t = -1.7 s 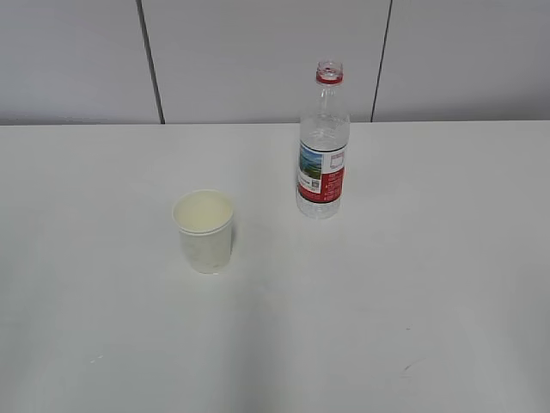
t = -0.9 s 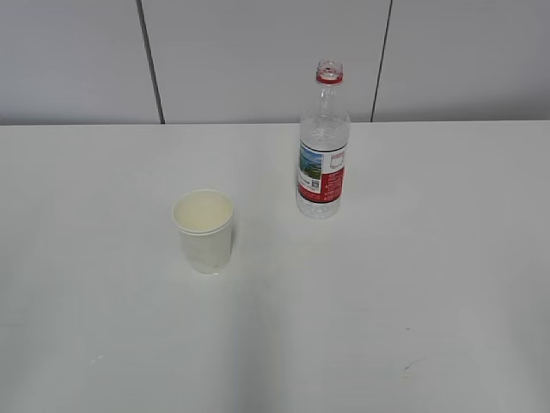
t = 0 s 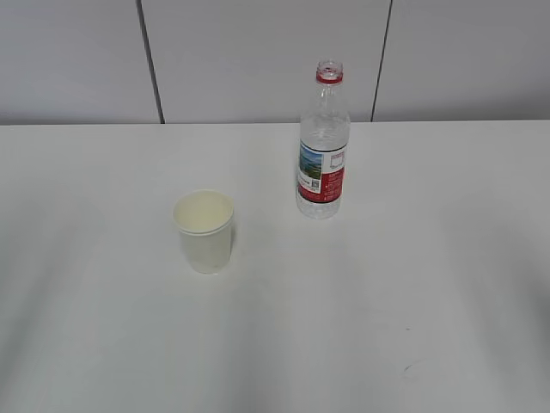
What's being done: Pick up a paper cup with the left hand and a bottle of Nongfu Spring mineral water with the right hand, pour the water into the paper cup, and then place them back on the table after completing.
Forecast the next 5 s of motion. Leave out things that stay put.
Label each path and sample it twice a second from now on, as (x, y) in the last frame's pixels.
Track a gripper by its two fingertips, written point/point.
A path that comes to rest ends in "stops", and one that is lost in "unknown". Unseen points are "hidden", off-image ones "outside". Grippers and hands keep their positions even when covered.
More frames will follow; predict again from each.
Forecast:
clear water bottle with red label: (323, 148) (323, 148) (323, 148) (323, 148) (323, 148) (323, 148) (323, 148) (323, 148) (323, 148) (320, 144) (315, 137)
robot's left gripper: outside outside/(19, 139) (52, 181)/(92, 186) (101, 227)/(134, 238) (148, 271)/(183, 293) (178, 241)/(215, 263) (196, 225)/(229, 244) (198, 226)/(225, 241) stops
robot's right gripper: outside (509, 143)/outside (399, 157)/(449, 139) (355, 194)/(396, 176) (343, 209)/(382, 191) (342, 205)/(381, 186) (342, 203)/(381, 185) (335, 192)/(375, 175) (316, 193)/(353, 177) (303, 169)/(338, 156) (295, 162)/(329, 149)

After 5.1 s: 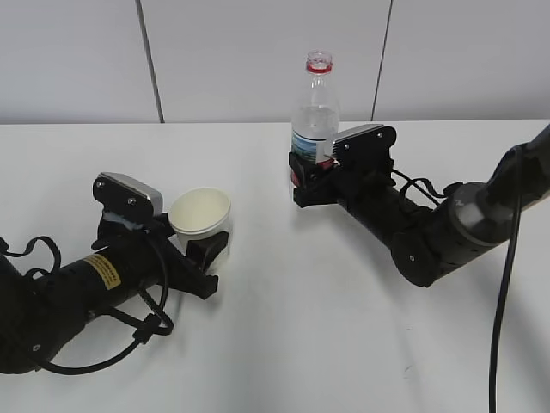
white paper cup: (202, 229) (202, 228) (203, 213) (206, 212) (208, 212) (209, 212) (207, 212) (204, 213) (203, 217) stops
clear water bottle with red label: (315, 136) (315, 136) (307, 137) (298, 131) (289, 124) (282, 123) (277, 126) (273, 129) (272, 129) (272, 129) (278, 124)
robot's left gripper: (196, 225)/(222, 238) (196, 225)/(221, 238) (198, 206)/(220, 219) (194, 214)/(216, 225) (206, 208)/(227, 219) (209, 210)/(229, 222) (202, 207)/(223, 218) (202, 210)/(223, 221) (199, 219)/(220, 230) stops
robot's right gripper: (296, 161)/(327, 149) (299, 159)/(324, 150) (297, 163)/(319, 147) (291, 154)/(310, 132) (293, 143)/(308, 116) (294, 136)/(306, 108) (295, 130)/(305, 102) (292, 133)/(297, 105) (293, 133)/(295, 106) (294, 131)/(295, 104) (305, 124)/(308, 97)

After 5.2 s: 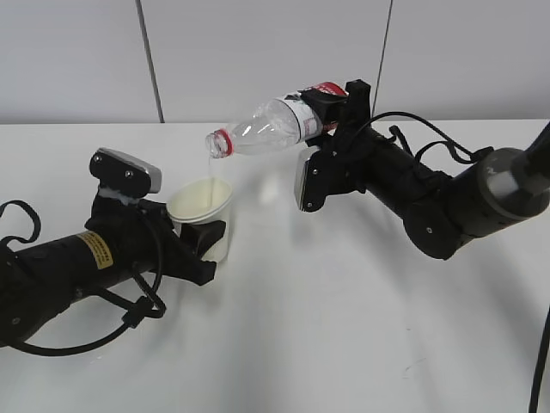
white paper cup: (202, 220) (202, 218) (201, 214) (198, 206) (195, 198) (194, 197) (189, 208) (193, 210) (197, 210) stops
clear water bottle with red label: (282, 120) (281, 120) (282, 121) (285, 120) (289, 120) (303, 127) (307, 135) (307, 148) (306, 155) stops
robot's left gripper: (198, 217)/(220, 228) (198, 217)/(219, 227) (199, 214)/(220, 224) (199, 214)/(220, 224) (188, 193)/(211, 203) (191, 192)/(214, 202) (187, 208)/(209, 217) (191, 205)/(214, 213) (195, 210)/(217, 218) (178, 216)/(216, 230) (113, 214)/(157, 225)
robot's right gripper: (306, 124)/(310, 97) (306, 124)/(309, 97) (305, 124)/(308, 98) (304, 125)/(306, 98) (300, 126)/(309, 98) (299, 153)/(321, 133) (297, 159)/(320, 148) (294, 171)/(316, 159) (292, 180)/(315, 168) (300, 206)/(337, 187) (354, 203)/(395, 187)

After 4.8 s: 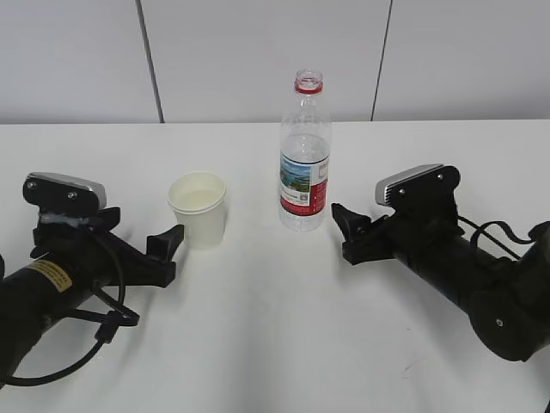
robot's left gripper: (133, 220)/(176, 231) (54, 201)/(101, 206) (55, 192)/(100, 197) (71, 164)/(115, 169) (31, 175)/(74, 189) outside/(34, 209) outside outside stops
robot's right gripper: (337, 212)/(377, 194) (423, 187)/(466, 179) (439, 160)/(482, 154) (459, 159)/(503, 152) (494, 165)/(542, 156) (516, 191)/outside outside outside outside stops

